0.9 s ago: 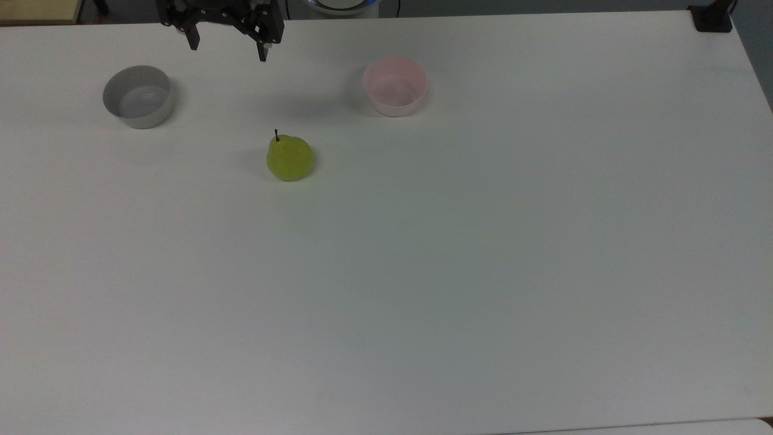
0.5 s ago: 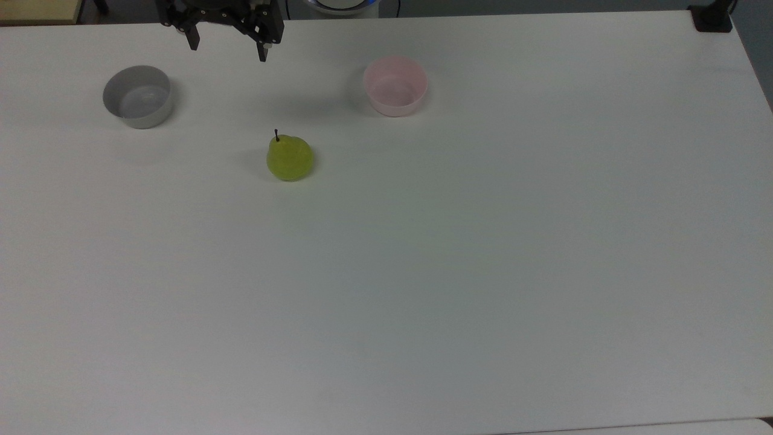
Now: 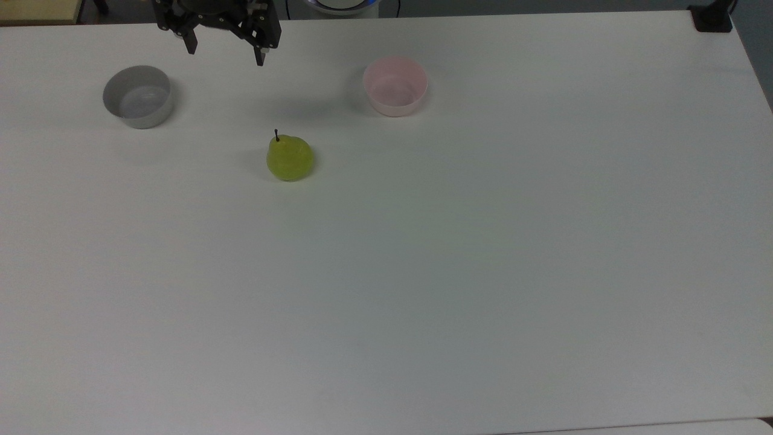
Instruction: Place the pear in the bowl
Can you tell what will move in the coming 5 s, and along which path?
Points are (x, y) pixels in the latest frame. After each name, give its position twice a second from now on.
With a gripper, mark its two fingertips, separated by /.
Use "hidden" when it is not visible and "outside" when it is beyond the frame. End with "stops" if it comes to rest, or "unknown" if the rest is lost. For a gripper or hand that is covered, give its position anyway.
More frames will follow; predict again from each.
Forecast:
green pear: (290, 158) (290, 158) (290, 158) (293, 157) (286, 154) (270, 146) (234, 93) (312, 60) (380, 33) (395, 34) (398, 58)
gripper: (199, 50)/(259, 60) (205, 67)/(265, 73) (240, 140)/(295, 137) (276, 156)/(325, 147) (266, 156)/(309, 148) (250, 150)/(295, 143) (207, 91)/(260, 88) (278, 73)/(329, 65) (358, 35)/(404, 23) (372, 36)/(414, 22) (380, 62)/(417, 47)

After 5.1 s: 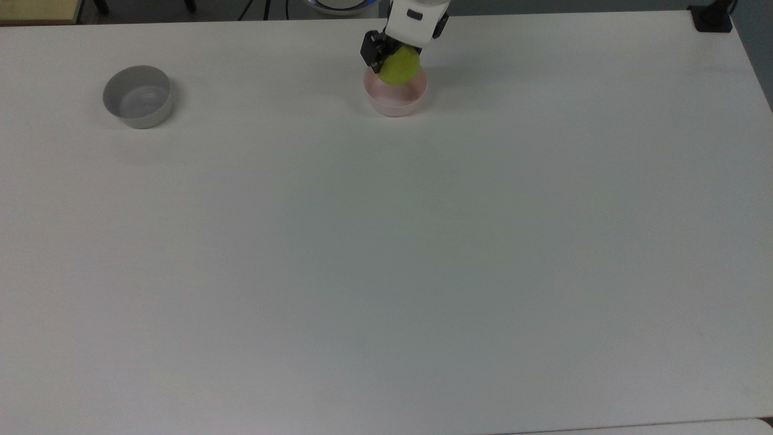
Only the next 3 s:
green pear: (399, 63) (396, 74) (391, 80) stops
gripper: (380, 69)/(417, 54) (380, 80)/(415, 65) (377, 82)/(417, 65) (375, 74)/(417, 58) (311, 19)/(368, 11) (215, 25)/(277, 31) unknown

